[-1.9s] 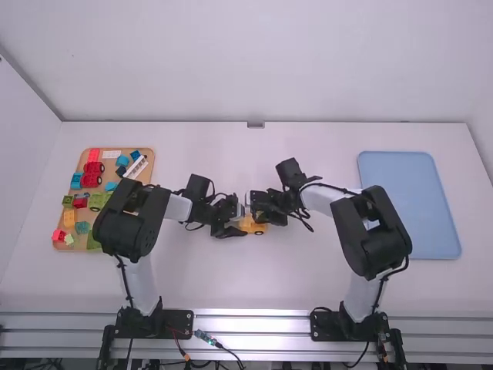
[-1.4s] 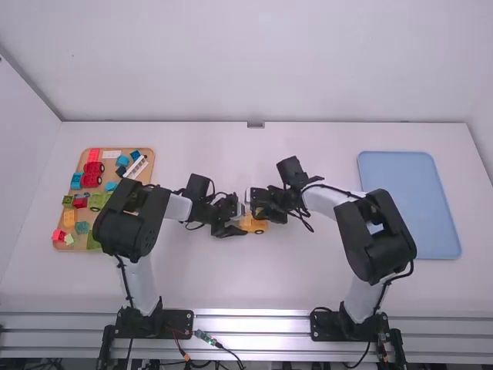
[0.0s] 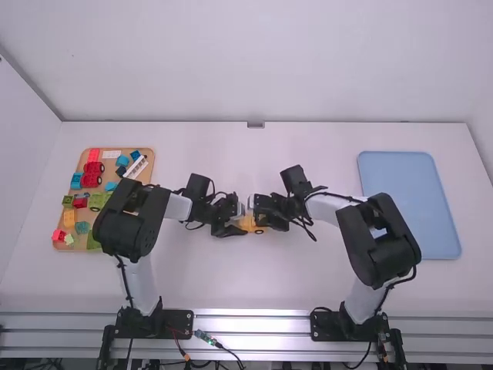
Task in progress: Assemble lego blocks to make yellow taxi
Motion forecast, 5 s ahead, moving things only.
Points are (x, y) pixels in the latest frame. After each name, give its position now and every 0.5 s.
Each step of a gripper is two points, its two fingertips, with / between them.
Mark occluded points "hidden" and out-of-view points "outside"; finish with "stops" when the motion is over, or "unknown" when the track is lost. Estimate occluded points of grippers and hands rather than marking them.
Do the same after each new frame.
robot's right gripper: (257, 223)/(257, 216) (256, 226)/(256, 219) (256, 227)/(256, 219) (256, 229)/(256, 217) (255, 237)/(256, 208) (263, 222)/(264, 199) (258, 210)/(258, 210) (257, 218)/(257, 218) stops

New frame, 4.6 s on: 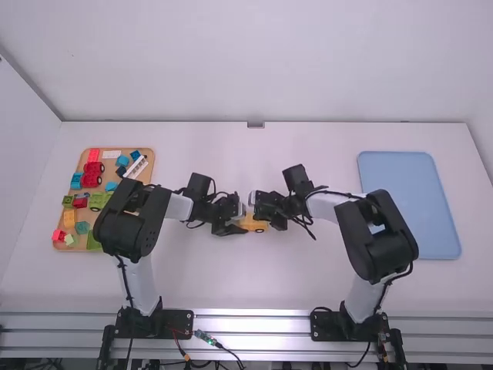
robot's left gripper: (246, 214)/(246, 230) (246, 213)/(246, 229) (247, 213)/(247, 229) (245, 207)/(246, 235) (229, 185)/(234, 213) (156, 160)/(180, 180) (55, 195)/(91, 184) (46, 217)/(78, 202) (50, 220)/(81, 207) (52, 219)/(82, 210) (61, 221)/(87, 214)
robot's right gripper: (255, 219)/(255, 219) (257, 217)/(257, 217) (274, 200)/(274, 200) (273, 213)/(277, 183) (273, 207)/(280, 178) (274, 196)/(285, 168) (274, 192)/(286, 165) (277, 189)/(290, 162) stops

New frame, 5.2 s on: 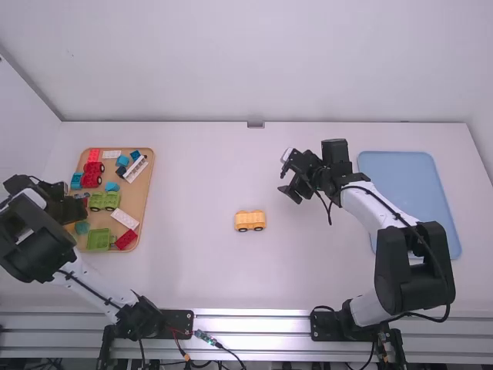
long yellow brick: (69, 218) (69, 218) hidden hidden hidden hidden hidden hidden (210, 203) (210, 214) (211, 222)
robot's left gripper: (61, 220)/(86, 213) (64, 222)/(88, 215) (68, 221)/(86, 215) (71, 220)/(83, 216) (72, 220)/(81, 216) (74, 218)/(83, 214) (87, 191)/(96, 189) (172, 177)/(178, 182) (204, 200)/(206, 208) (206, 221)/(207, 229) (207, 218)/(208, 226)
robot's right gripper: (279, 188)/(294, 161) (280, 189)/(294, 162) (281, 189)/(295, 162) (281, 189)/(295, 162) (282, 189)/(296, 162) (282, 188)/(296, 162) (280, 183)/(296, 158) (287, 179)/(304, 155) (296, 176)/(313, 152) (291, 184)/(306, 160) (284, 194)/(298, 168)

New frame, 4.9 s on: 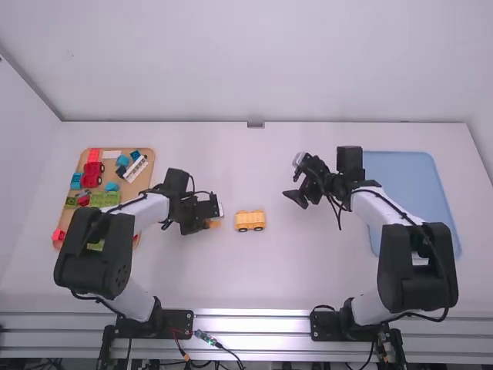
robot's left gripper: (207, 218)/(208, 226) (207, 219)/(208, 227) (205, 215)/(208, 231) (202, 207)/(209, 235) (193, 202)/(204, 227) (202, 196)/(205, 225) (210, 199)/(210, 229) (212, 203)/(212, 232) (212, 206)/(212, 235) (212, 207)/(211, 236) (208, 199)/(209, 228)
robot's right gripper: (284, 192)/(298, 167) (283, 198)/(296, 173) (283, 202)/(295, 176) (275, 211)/(283, 183) (261, 224)/(266, 196) (258, 230)/(261, 202) (255, 233)/(257, 205) (255, 234)/(257, 205) (256, 234)/(255, 206) (253, 233)/(251, 212) (253, 233)/(252, 214)

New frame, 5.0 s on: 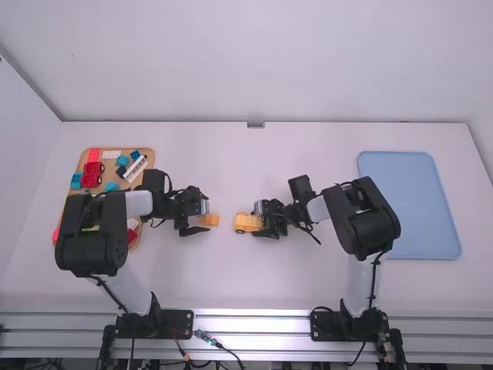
long yellow brick: (210, 220) (210, 220) (210, 220) (209, 219) (209, 219) (209, 220) (209, 219) (210, 219) (217, 218) (227, 216) (237, 214)
robot's left gripper: (208, 199)/(209, 228) (211, 200)/(210, 228) (210, 204)/(210, 226) (210, 208)/(210, 223) (210, 211)/(210, 224) (209, 216)/(209, 225) (210, 213)/(210, 226) (210, 214)/(210, 222) (212, 212)/(212, 220) (224, 208)/(222, 217) (237, 208)/(236, 217)

